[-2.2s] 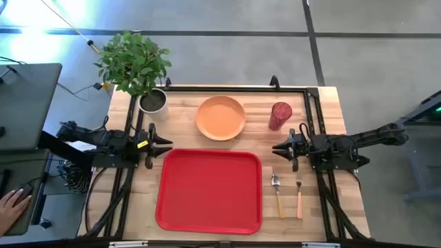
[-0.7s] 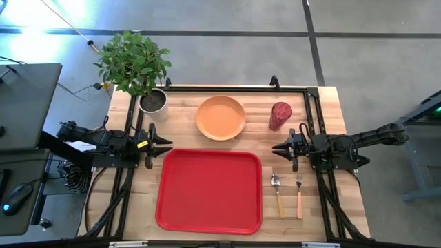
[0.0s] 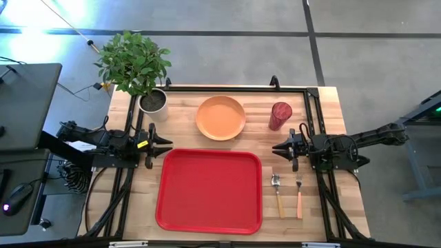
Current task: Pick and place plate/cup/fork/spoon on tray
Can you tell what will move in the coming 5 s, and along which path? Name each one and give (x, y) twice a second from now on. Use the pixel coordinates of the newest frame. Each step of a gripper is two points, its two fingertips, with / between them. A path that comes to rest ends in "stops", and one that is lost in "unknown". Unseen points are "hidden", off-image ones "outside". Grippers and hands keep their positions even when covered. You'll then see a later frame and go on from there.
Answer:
robot's left gripper: (173, 143)/(172, 148) (173, 143)/(172, 147) (172, 140)/(172, 144) (170, 137)/(169, 140) stops
robot's right gripper: (272, 152)/(272, 149) (272, 152)/(272, 149) (272, 152)/(272, 148) (273, 146)/(273, 144) (283, 137)/(281, 136) (273, 153)/(273, 153) (274, 176)/(276, 175) (280, 189)/(283, 188) (280, 195)/(286, 193) (276, 197)/(283, 195) (276, 197)/(282, 195)

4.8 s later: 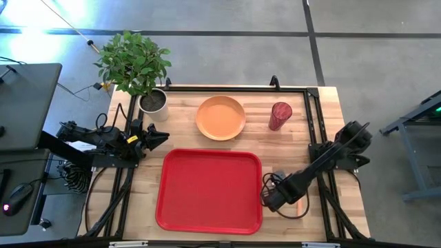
spoon with wooden handle: (278, 194) (278, 194) (276, 193) (261, 191) (248, 181) (240, 186) (240, 188) (239, 189) (238, 190) stops
robot's right gripper: (276, 197)/(283, 195) (278, 196)/(279, 196) (275, 196)/(276, 195) (259, 192)/(260, 192) (246, 181)/(247, 181) (239, 187)/(240, 187) (242, 196)/(243, 196) (240, 191)/(241, 191) (235, 192)/(236, 192) stops

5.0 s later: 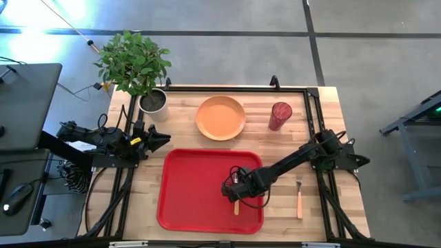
robot's left gripper: (171, 137)/(170, 140) (171, 137)/(170, 140) (169, 137)/(168, 141) (171, 135)/(170, 141) (182, 134)/(182, 143) (197, 129)/(197, 137) (207, 129)/(207, 136) (209, 133)/(208, 140) (210, 136)/(209, 142) (209, 133)/(208, 139) (209, 134)/(208, 137)
robot's right gripper: (235, 193)/(238, 193) (234, 191)/(239, 191) (236, 185)/(240, 185) (232, 169)/(237, 169) (235, 152)/(239, 152) (245, 133)/(248, 132) (246, 126)/(249, 125) stops

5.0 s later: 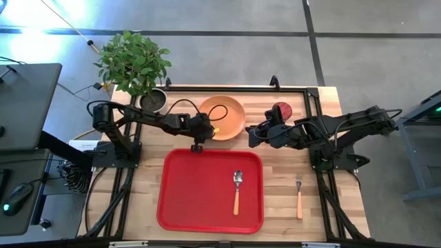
orange plate: (220, 118) (213, 115) (210, 120) (209, 130) (209, 151) (208, 170) (206, 186) (204, 198) stops
robot's left gripper: (209, 134)/(208, 138) (208, 136)/(208, 136) (206, 137)/(206, 138) (203, 152)/(203, 152) (196, 174)/(196, 174) (188, 194)/(188, 194) (185, 204)/(185, 204) (180, 212)/(179, 212) (177, 214)/(177, 214) (180, 207)/(180, 207) (181, 211)/(181, 211)

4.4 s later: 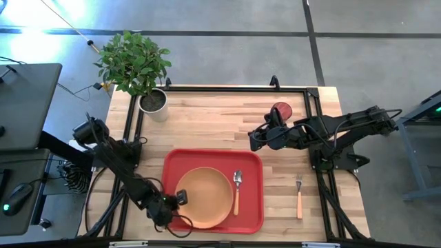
robot's left gripper: (179, 208)/(178, 208) (181, 210)/(180, 210) (183, 209)/(180, 212) (185, 203)/(182, 207) (182, 192)/(181, 197) (181, 186)/(179, 191) (181, 177)/(180, 183) stops
robot's right gripper: (249, 133)/(252, 132) (249, 133)/(253, 132) (249, 134)/(252, 133) (249, 146)/(252, 145) (257, 174)/(260, 172) (272, 195)/(277, 194) (287, 205)/(292, 204) (294, 202)/(299, 201) (298, 204)/(303, 202) stops

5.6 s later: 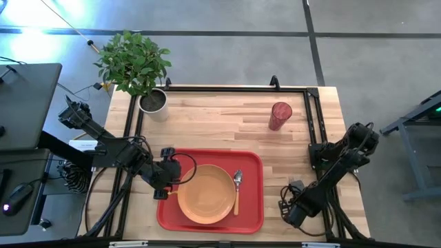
fork with wooden handle: (292, 198) (277, 199) (256, 187) (247, 192) (249, 194) stops
robot's left gripper: (181, 174)/(180, 180) (176, 170)/(175, 175) (172, 164)/(171, 170) (171, 162)/(171, 167) (171, 160)/(171, 166) (171, 160)/(171, 165) (172, 159)/(172, 164) (172, 159)/(172, 165) (172, 159)/(172, 165) (172, 159)/(172, 165) (171, 156)/(171, 161)
robot's right gripper: (298, 206)/(299, 206) (278, 206)/(279, 206) (254, 192)/(256, 192) (246, 199)/(247, 199) (249, 201)/(250, 201) (246, 197)/(248, 197) (246, 200)/(248, 200) (246, 202)/(247, 202) (244, 202)/(248, 202) (244, 201)/(248, 201) (254, 189)/(258, 189)

